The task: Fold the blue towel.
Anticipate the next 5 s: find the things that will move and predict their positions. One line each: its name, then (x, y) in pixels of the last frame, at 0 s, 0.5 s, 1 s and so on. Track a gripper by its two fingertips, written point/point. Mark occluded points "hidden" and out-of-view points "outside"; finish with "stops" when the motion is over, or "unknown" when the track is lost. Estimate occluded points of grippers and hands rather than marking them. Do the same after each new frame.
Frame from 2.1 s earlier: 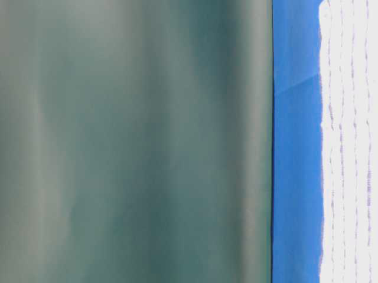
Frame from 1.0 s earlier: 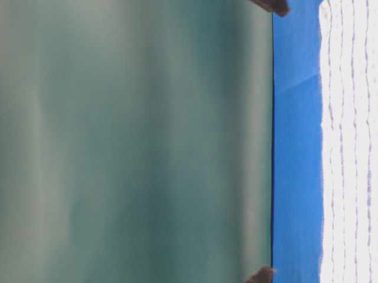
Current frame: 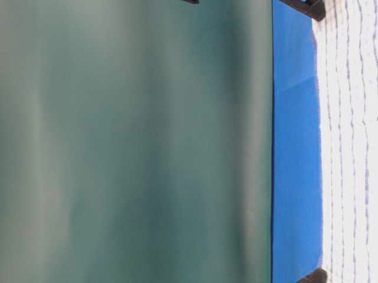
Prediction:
white towel with blue stripes: (349, 140) (343, 141) (337, 142) (343, 149) (362, 149) (373, 129) (374, 124) (374, 124) (374, 124) (374, 126) (372, 130)
left gripper: (325, 272)/(322, 269) (306, 268)/(302, 266) (287, 265)/(282, 262) outside outside outside outside outside outside outside outside
right gripper: (320, 20)/(324, 16) (307, 16)/(312, 12) (295, 12)/(300, 8) outside outside outside outside outside outside outside outside

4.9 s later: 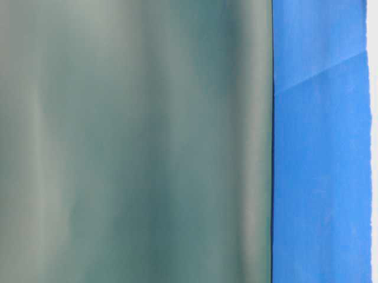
white towel with blue stripes: (374, 127) (360, 141) (334, 137) (320, 109) (311, 75) (313, 40) (316, 39) (329, 80) (333, 100) (338, 119) (341, 134)
left gripper: outside outside (292, 257)/(286, 254) (280, 173)/(273, 169) (265, 67)/(258, 64) (269, 0)/(262, 0) (285, 8)/(278, 8) (349, 50)/(341, 48) (359, 90)/(351, 88) (369, 130)/(362, 128) (361, 168)/(354, 166)
right gripper: outside (324, 2)/(328, 1) (271, 28)/(275, 25) (245, 59)/(248, 55) (228, 89)/(231, 86) (229, 84)/(232, 81) (238, 71)/(241, 68) (251, 117)/(254, 113) (259, 131)/(263, 127) (267, 145)/(271, 141) (267, 148)/(272, 144)

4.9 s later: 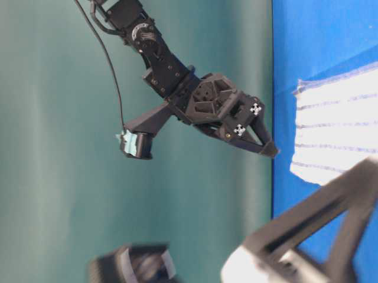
white towel with blue stripes: (341, 134) (341, 134) (341, 134) (341, 134) (341, 134) (341, 134) (341, 134) (337, 132) (328, 131) (322, 131) (325, 130)
left gripper: (377, 162)/(370, 160) (299, 192)/(292, 190) (221, 221)/(214, 219) (192, 228)/(185, 226) (239, 198)/(233, 196) (286, 168)/(282, 166) (306, 166)/(303, 165) (304, 163)/(301, 162) (277, 161)/(273, 159) (265, 161)/(261, 158) (279, 167)/(274, 163)
right gripper: (274, 156)/(278, 152) (242, 118)/(247, 113) (210, 79)/(216, 75) (206, 62)/(212, 58) (247, 81)/(252, 76) (287, 99)/(291, 95) (308, 99)/(311, 94) (303, 96)/(307, 91) (284, 97)/(288, 93) (274, 97)/(278, 93) (283, 91)/(288, 86)

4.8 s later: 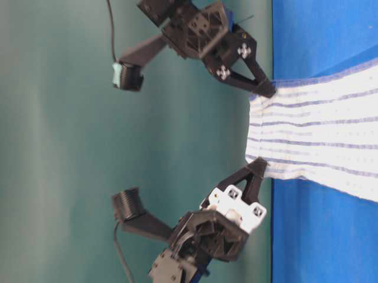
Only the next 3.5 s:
white towel with blue stripes: (320, 131) (333, 128) (346, 126) (353, 127) (358, 129) (361, 130) stops
left gripper: (266, 162)/(262, 159) (300, 175)/(294, 171) (334, 188)/(326, 183) (352, 195)/(347, 196) (367, 199)/(366, 208) (315, 224)/(325, 249) outside outside
right gripper: (270, 97)/(275, 92) (303, 82)/(309, 75) (336, 67)/(343, 59) (354, 60)/(359, 50) (369, 56)/(371, 43) (334, 49)/(347, 24) outside outside

